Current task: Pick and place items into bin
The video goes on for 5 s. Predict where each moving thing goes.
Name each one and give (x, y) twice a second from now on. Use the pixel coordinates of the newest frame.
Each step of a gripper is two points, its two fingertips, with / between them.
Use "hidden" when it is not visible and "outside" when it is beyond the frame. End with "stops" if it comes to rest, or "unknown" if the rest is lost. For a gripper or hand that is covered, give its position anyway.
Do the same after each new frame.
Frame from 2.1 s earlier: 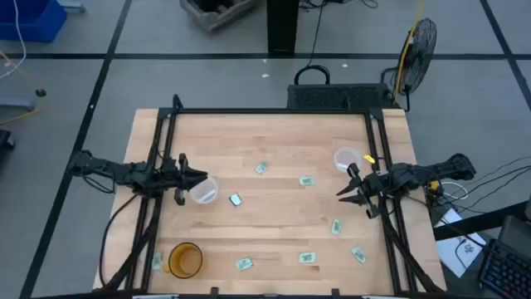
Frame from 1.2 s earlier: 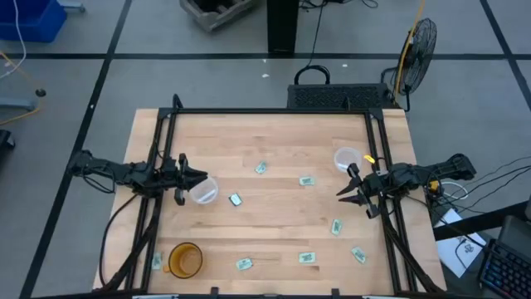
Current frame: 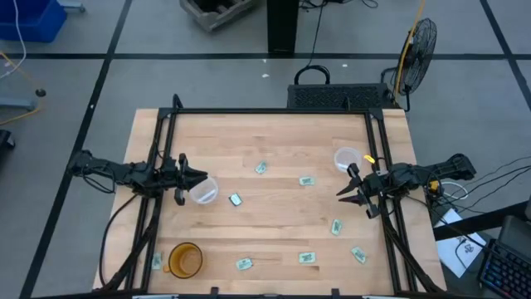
robot's left gripper: (208, 174)/(207, 178) (208, 174)/(207, 178) (208, 175)/(207, 178) (208, 174)/(207, 178) (208, 174)/(207, 177) (208, 175)/(207, 178) (207, 174)/(207, 177) (207, 174)/(207, 177) (205, 163)/(205, 166) (193, 147)/(194, 151) (200, 141)/(205, 150)
robot's right gripper: (338, 201)/(336, 197) (338, 201)/(336, 197) (338, 201)/(336, 197) (338, 201)/(336, 197) (338, 201)/(336, 197) (338, 201)/(336, 197) (341, 198)/(339, 194) (345, 188)/(344, 184) (335, 169)/(336, 164) (311, 172)/(313, 165) (306, 178)/(309, 172)

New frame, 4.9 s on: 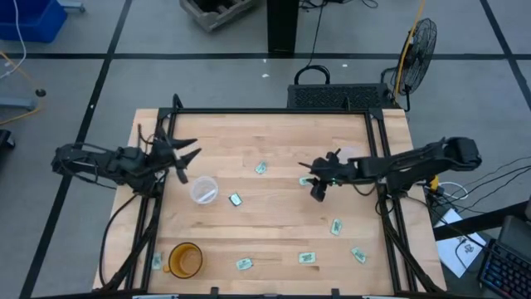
small green-labelled eraser: (306, 181) (306, 181) (306, 179) (306, 175) (323, 161) hidden hidden hidden hidden hidden hidden
robot's left gripper: (198, 140)/(202, 148) (204, 143)/(209, 152) (204, 143)/(209, 152) (204, 143)/(209, 152) (204, 143)/(209, 152) (204, 143)/(209, 152) (204, 143)/(209, 152) (209, 146)/(213, 156) (240, 147)/(244, 156) (259, 149)/(262, 157) (261, 156)/(264, 163)
robot's right gripper: (306, 179)/(309, 173) (307, 178)/(311, 172) (308, 180)/(311, 175) (307, 174)/(307, 174) (323, 157)/(323, 157) (346, 159)/(346, 159) (346, 161)/(347, 160) (324, 147)/(327, 144) (319, 147)/(321, 144) stops

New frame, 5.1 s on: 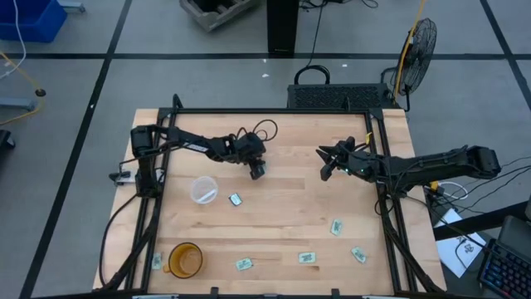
small green-labelled eraser: (261, 168) (256, 158) hidden hidden hidden hidden hidden (205, 194) stops
small dark-edged eraser: (235, 199) (235, 199) (235, 199) (235, 199) (235, 199) (235, 199) (237, 197) (239, 196) (240, 190) (240, 188) (220, 179)
robot's left gripper: (261, 156)/(264, 162) (256, 154)/(256, 154) (207, 165)/(207, 165) (204, 187)/(204, 188) (207, 186)/(208, 189) (225, 176)/(225, 179) (236, 191)/(236, 200) (237, 189)/(237, 198) (240, 182)/(240, 191) (240, 185)/(240, 186) (220, 179)/(220, 181)

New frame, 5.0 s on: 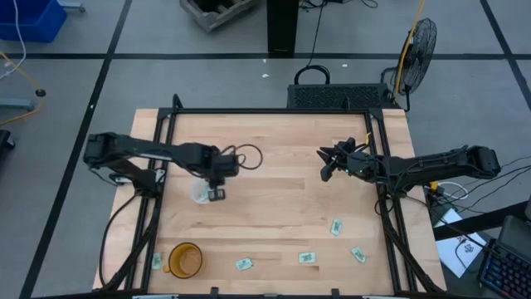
small dark-edged eraser: (220, 179) (206, 187) (204, 189) stops
robot's left gripper: (220, 179)/(220, 181) (198, 183)/(199, 185) (199, 186)/(200, 190) (201, 185)/(202, 191) (172, 199)/(173, 205) (166, 226)/(166, 233) (157, 256)/(154, 263) (161, 252)/(159, 260) stops
robot's right gripper: (318, 150)/(320, 148) (318, 151)/(320, 148) (318, 151)/(320, 148) (318, 151)/(320, 148) (318, 150)/(320, 148) (318, 150)/(320, 148) (319, 145)/(321, 142) (321, 135)/(324, 133) stops

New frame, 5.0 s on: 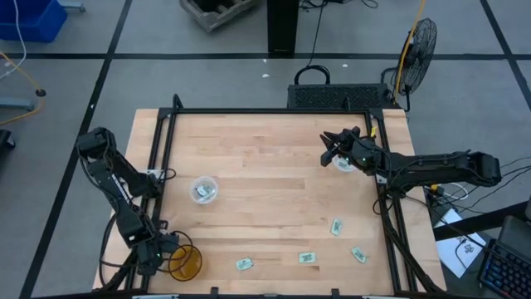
robot's left gripper: (159, 251)/(157, 258) (161, 252)/(159, 260) (163, 249)/(161, 257) (159, 250)/(157, 257) (161, 252)/(159, 260) (160, 253)/(159, 257) (158, 240)/(158, 241) (154, 207)/(154, 207) (187, 185)/(186, 185) (207, 188)/(207, 188) (206, 184)/(205, 187)

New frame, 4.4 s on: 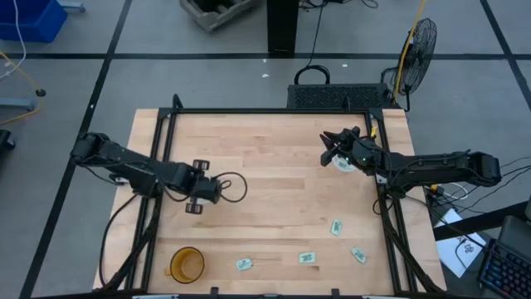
robot's left gripper: (205, 186)/(205, 187) (205, 184)/(205, 187) (220, 182)/(220, 185) (226, 163)/(226, 166) (219, 141)/(219, 145) (224, 147)/(224, 150) (222, 148)/(222, 151) (222, 148)/(222, 151) (227, 144)/(227, 147) stops
robot's right gripper: (321, 134)/(324, 132) (321, 134)/(324, 132) (311, 145)/(312, 141) (312, 192)/(310, 184) (315, 194)/(317, 186) (331, 226)/(334, 221) (338, 224)/(342, 219) (339, 214)/(339, 213) (340, 159)/(340, 159) (347, 154)/(347, 154) (348, 157)/(350, 156)

